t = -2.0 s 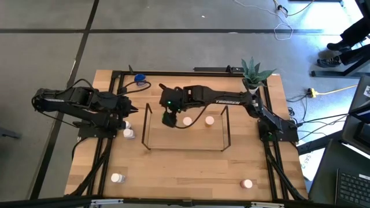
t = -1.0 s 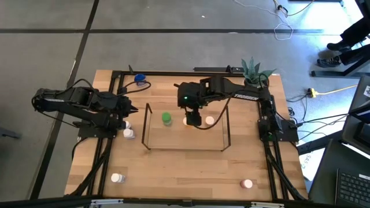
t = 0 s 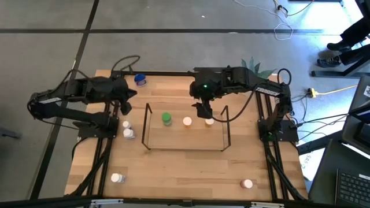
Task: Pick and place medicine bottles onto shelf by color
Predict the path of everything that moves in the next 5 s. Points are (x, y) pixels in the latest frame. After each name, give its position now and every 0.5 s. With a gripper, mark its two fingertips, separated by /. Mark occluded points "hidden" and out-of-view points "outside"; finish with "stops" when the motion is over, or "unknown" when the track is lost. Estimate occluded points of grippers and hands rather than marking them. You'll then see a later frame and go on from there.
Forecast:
robot's left gripper: (137, 91)/(138, 92) (140, 85)/(140, 85) stops
robot's right gripper: (192, 106)/(193, 93) (193, 106)/(196, 94) (191, 119)/(191, 108) (188, 125)/(187, 115) (188, 127)/(187, 116) (188, 126)/(187, 116) (188, 126)/(188, 116) (187, 126)/(187, 117) (188, 126)/(187, 118) (192, 127)/(193, 119) (197, 128)/(197, 120)

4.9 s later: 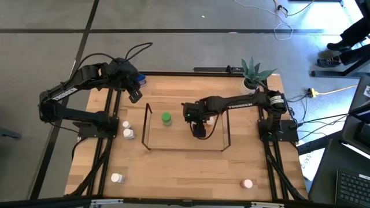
robot's right gripper: (195, 127)/(196, 120) (197, 128)/(198, 120) (197, 127)/(197, 119) (199, 127)/(199, 120) (197, 125)/(198, 118) (177, 119)/(178, 110) (174, 119)/(174, 111) (170, 120)/(171, 113) (167, 120)/(168, 112) (169, 114)/(169, 106) (175, 108)/(176, 99)

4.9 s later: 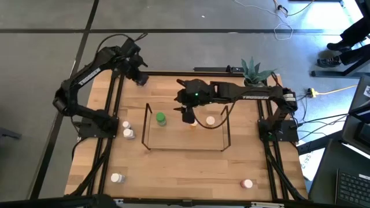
robot's left gripper: (140, 79)/(141, 79) (136, 76)/(136, 76) stops
robot's right gripper: (174, 109)/(175, 100) (181, 106)/(182, 97) (186, 104)/(186, 96) (184, 102)/(184, 94) (184, 102)/(184, 94) (184, 102)/(184, 94) (184, 102)/(184, 94) (181, 94)/(182, 86) (182, 84)/(186, 76) stops

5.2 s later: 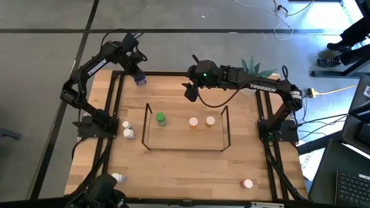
blue-lidded jar: (140, 80) (140, 80) (140, 80) (140, 80) (140, 80) (140, 80) (140, 80) (140, 81) (140, 80) (139, 78) (137, 71)
robot's left gripper: (137, 74)/(138, 75) (136, 72)/(142, 78) (136, 68)/(143, 76) (137, 72)/(143, 80) (137, 75)/(142, 83) (138, 77)/(143, 85) (139, 76)/(144, 84) (139, 76)/(143, 82) (140, 79)/(143, 83) (139, 77)/(142, 81) (134, 69)/(137, 73)

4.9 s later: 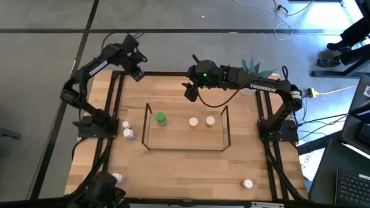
blue-lidded jar: (136, 71) (141, 69) (154, 84) (164, 90) (170, 96) (175, 105) (178, 111) (178, 115) (178, 119) stops
robot's left gripper: (135, 71)/(138, 74) (138, 68)/(141, 73) (153, 83)/(155, 89) (161, 87)/(163, 94) (169, 95)/(169, 102) (175, 104)/(175, 110) (178, 111)/(178, 117) (179, 114)/(179, 120) (177, 116)/(178, 122) stops
robot's right gripper: (182, 84)/(186, 76) (182, 84)/(186, 76) (182, 84)/(186, 76) (184, 91)/(186, 83) (193, 98)/(193, 88) (198, 99)/(198, 89) (203, 103)/(202, 93) (206, 110)/(204, 99) (206, 110)/(204, 100) (206, 110)/(204, 100) (209, 110)/(207, 100)

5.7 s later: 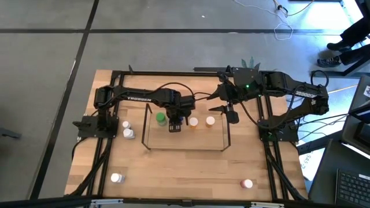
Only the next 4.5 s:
robot's left gripper: (177, 118)/(177, 124) (176, 118)/(177, 124) (177, 117)/(177, 125) (177, 117)/(177, 125) (177, 114)/(177, 124) (177, 113)/(178, 124) (175, 113)/(176, 124) (161, 107)/(163, 119) (132, 115)/(135, 126) (120, 123)/(123, 134)

